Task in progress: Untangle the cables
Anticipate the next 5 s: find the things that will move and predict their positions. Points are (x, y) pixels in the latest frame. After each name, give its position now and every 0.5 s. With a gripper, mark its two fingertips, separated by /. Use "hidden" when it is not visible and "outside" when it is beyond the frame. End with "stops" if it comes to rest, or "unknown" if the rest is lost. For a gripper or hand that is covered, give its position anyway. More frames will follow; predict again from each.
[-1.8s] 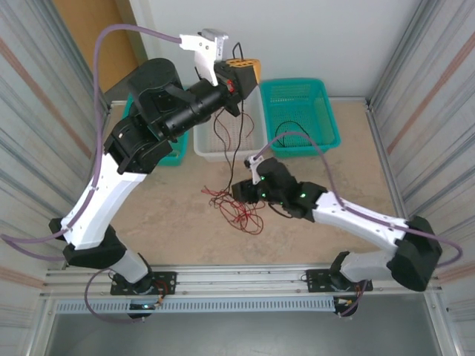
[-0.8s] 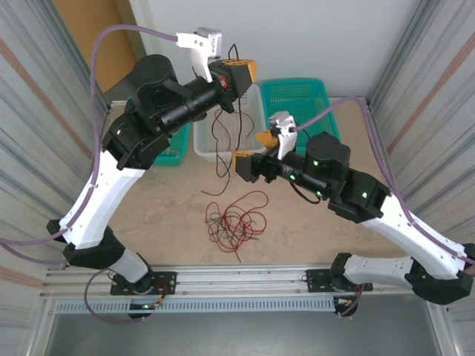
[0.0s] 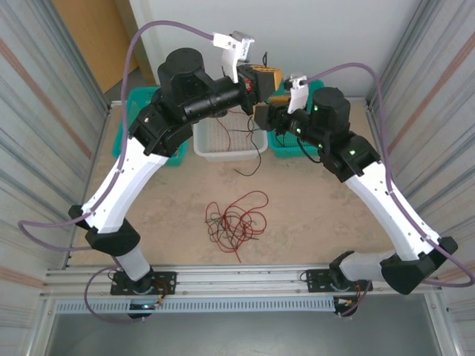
black cable: (252, 119) (256, 135) (259, 125) (292, 63) (296, 106) (298, 119) stops
robot's left gripper: (280, 74)/(281, 75) (282, 75)/(282, 76) (241, 91)/(267, 103) (214, 183)/(237, 191) (209, 186)/(232, 193) (199, 192)/(222, 196) (191, 201)/(208, 201) (187, 204)/(203, 202) (185, 202)/(201, 202) (193, 207)/(212, 207) (191, 206)/(209, 205)
robot's right gripper: (256, 106)/(270, 101) (248, 113)/(254, 111) (268, 103)/(269, 103) (303, 23)/(304, 23) (299, 86)/(312, 91) (298, 105)/(316, 110) (244, 192)/(262, 188) (241, 206)/(253, 203) (237, 209)/(252, 206) (242, 221)/(259, 217) (237, 220)/(254, 215)

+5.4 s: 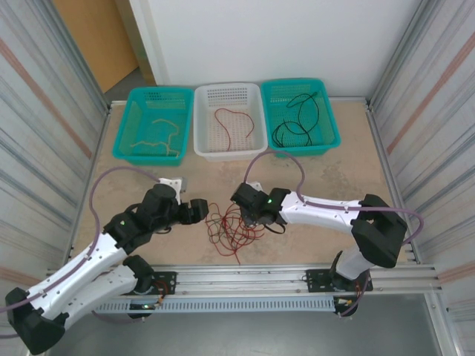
red cable: (236, 232) (236, 232) (236, 232) (237, 220) (243, 188) (258, 185) (254, 186) (253, 179) (253, 166) (254, 156) (232, 144)
black cable: (229, 230) (229, 230) (229, 230) (230, 227) (231, 219) (239, 220) (237, 219) (237, 218) (237, 216) stops
red cable: (243, 217) (243, 217) (243, 217) (242, 213) (239, 205) (246, 210) (244, 209) (244, 208) (246, 206) (250, 204) (252, 204)
red cable: (224, 228) (224, 228) (224, 228) (225, 224) (220, 220) (231, 225) (230, 224) (231, 224) (233, 223) stops
robot's left gripper: (189, 206)/(207, 206) (188, 188)/(201, 190) (193, 193)/(208, 195) (203, 177)/(215, 180) (230, 165)/(244, 181) (245, 159)/(259, 176) (255, 147)/(265, 161) (262, 149)/(263, 151) (260, 134)/(261, 135) (245, 119)/(246, 120) (208, 87)/(209, 88)
robot's right gripper: (250, 215)/(254, 213) (242, 201)/(253, 198) (251, 217)/(259, 214) (249, 193)/(249, 193) (258, 164)/(258, 164) (273, 157)/(273, 157) (268, 162)/(268, 162) (263, 162)/(263, 162) (252, 173)/(270, 167) (267, 188)/(280, 189) (272, 205)/(283, 206)

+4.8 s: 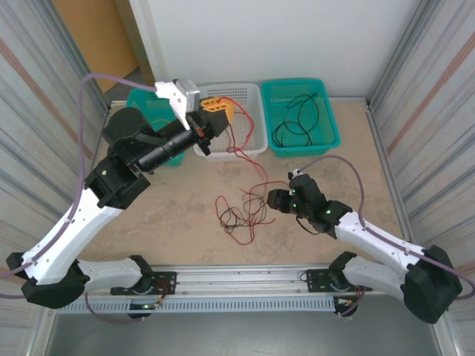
red cable: (244, 148) (213, 136) (197, 125) (182, 114) (169, 104) (168, 99) (171, 93) (192, 74) (218, 87) (226, 122) (225, 125)
black cable: (240, 212) (239, 216) (238, 219) stops
robot's left gripper: (233, 104)/(233, 105) (195, 80)/(196, 81) (194, 72)/(195, 73) (173, 48)/(175, 49) (124, 28)/(125, 28) (156, 34)/(158, 34) (132, 21)/(134, 22) (159, 7)/(160, 7) (198, 23)/(199, 22) (214, 93)/(239, 97) (174, 117)/(196, 121)
robot's right gripper: (270, 196)/(281, 198) (267, 205)/(279, 207) (236, 200)/(244, 199) (247, 209)/(252, 209) (245, 217)/(250, 217) (214, 207)/(231, 201) (248, 211)/(248, 211) (238, 210)/(253, 208) (270, 204)/(286, 205) (274, 200)/(294, 202) (253, 213)/(269, 211)

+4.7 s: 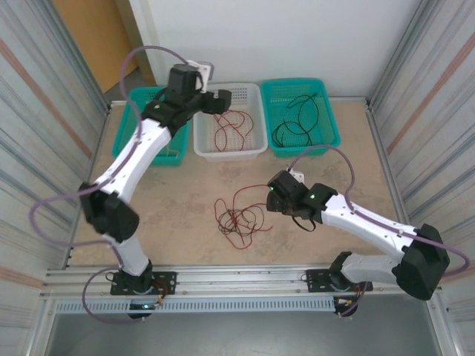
black cable: (238, 222) (238, 222) (238, 222) (232, 207) (237, 199) (234, 194) (215, 200) (211, 200) (217, 197) (217, 193) (220, 190)
red cable: (249, 208) (249, 208) (249, 208) (242, 211) (246, 206) (243, 204) (238, 209) (239, 210) (239, 208) (239, 205) (240, 202)
red cable: (234, 226) (234, 226) (234, 226) (228, 208) (230, 192) (229, 187) (214, 199) (212, 200) (217, 197) (218, 195) (222, 194)
robot's left gripper: (199, 90)/(226, 96) (181, 162)/(196, 164) (184, 190)/(195, 189) (197, 203)/(210, 200) (212, 199)/(226, 196) (224, 195)/(235, 193) (206, 200)/(207, 199) (206, 194)/(208, 193) (214, 189)/(216, 189) (215, 187)/(216, 187) (210, 187)/(216, 188)
robot's right gripper: (273, 202)/(292, 204) (245, 215)/(255, 213) (241, 214)/(243, 213) (233, 197)/(233, 197) (248, 177)/(248, 177) (241, 178)/(241, 178) (291, 141)/(291, 141) (246, 168)/(264, 164) (221, 192)/(236, 186) (222, 193)/(233, 188) (229, 188)/(229, 188)

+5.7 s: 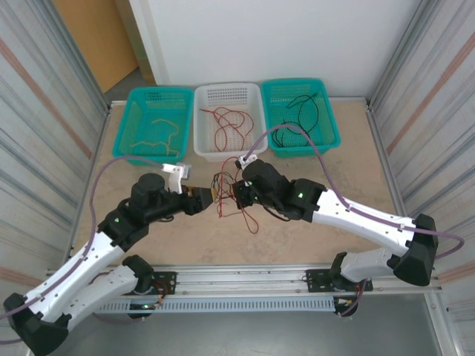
black cable: (224, 185) (224, 188) (226, 192) (221, 199) (219, 186) (219, 168) (218, 156) (198, 182) (210, 171) (223, 159) (225, 164)
red cable: (240, 197) (241, 199) (241, 199) (241, 208) (237, 206) (232, 200) (232, 193) stops
red cable: (227, 194) (226, 194) (226, 191) (222, 200) (220, 194) (219, 182) (222, 175) (206, 193) (220, 175) (235, 162) (237, 175)
robot's left gripper: (206, 190)/(216, 193) (205, 181)/(211, 183) (215, 187)/(221, 189) (217, 188)/(217, 188) (205, 162)/(206, 162) (216, 145)/(216, 145) (194, 120)/(195, 121) (207, 129)/(207, 129) (210, 130)/(210, 130) (193, 121)/(194, 122) (206, 133)/(207, 133)
robot's right gripper: (235, 186)/(235, 186) (237, 189)/(237, 189) (236, 189)/(236, 189) (234, 192)/(244, 188) (247, 192)/(269, 187) (212, 183)/(235, 177) (244, 203)/(263, 202) (236, 173)/(257, 169) (226, 175)/(240, 173) (258, 202)/(260, 202) (235, 185)/(248, 181)

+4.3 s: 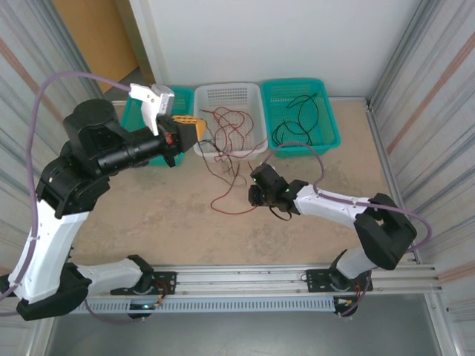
black cable: (222, 157) (224, 162) (226, 166) (227, 170) (222, 173) (217, 176) (216, 176) (231, 170) (237, 179) (234, 193) (229, 209)
red cable: (234, 157) (236, 170) (239, 182) (240, 193) (236, 197) (232, 201) (229, 205) (227, 206) (226, 208) (225, 212) (224, 213)
robot's left gripper: (204, 124)/(205, 125) (197, 126)/(198, 127) (212, 136)/(212, 137) (221, 134)/(221, 134) (221, 133)/(222, 134) (222, 135)/(223, 135) (226, 137)/(227, 137) (225, 134)/(225, 134) (228, 134)/(228, 135) (247, 167)/(249, 168) (220, 163)/(239, 173)
robot's right gripper: (252, 194)/(257, 194) (246, 197)/(254, 195) (237, 166)/(254, 163) (242, 168)/(253, 165) (230, 194)/(243, 189) (235, 186)/(246, 182) (229, 178)/(242, 172) (237, 188)/(247, 183) (258, 179)/(273, 174) (267, 183)/(282, 181) (258, 192)/(277, 190)

